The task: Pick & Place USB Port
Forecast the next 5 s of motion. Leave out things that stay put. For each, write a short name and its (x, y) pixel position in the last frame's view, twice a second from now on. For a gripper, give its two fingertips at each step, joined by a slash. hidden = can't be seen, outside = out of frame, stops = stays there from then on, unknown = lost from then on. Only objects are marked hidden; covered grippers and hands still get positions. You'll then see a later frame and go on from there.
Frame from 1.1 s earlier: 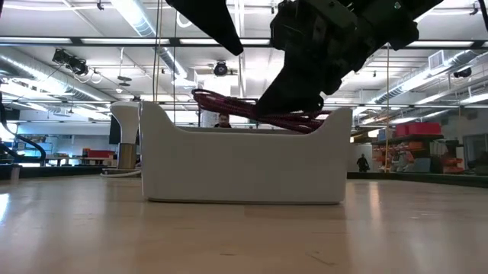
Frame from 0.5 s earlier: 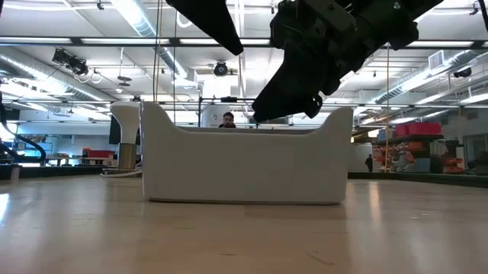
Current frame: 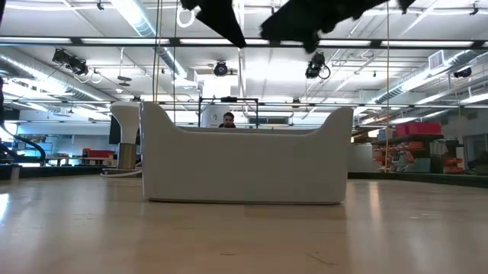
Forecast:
robot's left gripper: (243, 43)/(244, 46) (210, 37)/(210, 36) (157, 42)/(156, 38) (143, 59)/(141, 55) (137, 91)/(134, 88) (136, 93)/(133, 91) (134, 92)/(131, 89) (134, 62)/(133, 57) (136, 68)/(136, 64) stops
robot's right gripper: (260, 32)/(260, 39) (328, 27)/(327, 31) (371, 32)/(369, 36) (378, 46)/(376, 50) (378, 67)/(376, 70) (378, 67)/(376, 70) (381, 55)/(379, 58) (383, 41)/(381, 45) (378, 51)/(378, 55) (378, 59)/(377, 62) (393, 63)/(389, 65)

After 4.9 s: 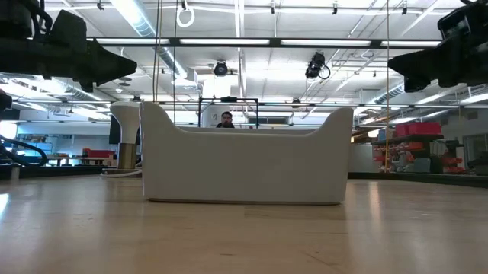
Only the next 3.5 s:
robot's left gripper: (136, 69)/(137, 65) (136, 69)/(137, 65) (124, 63)/(116, 55) stops

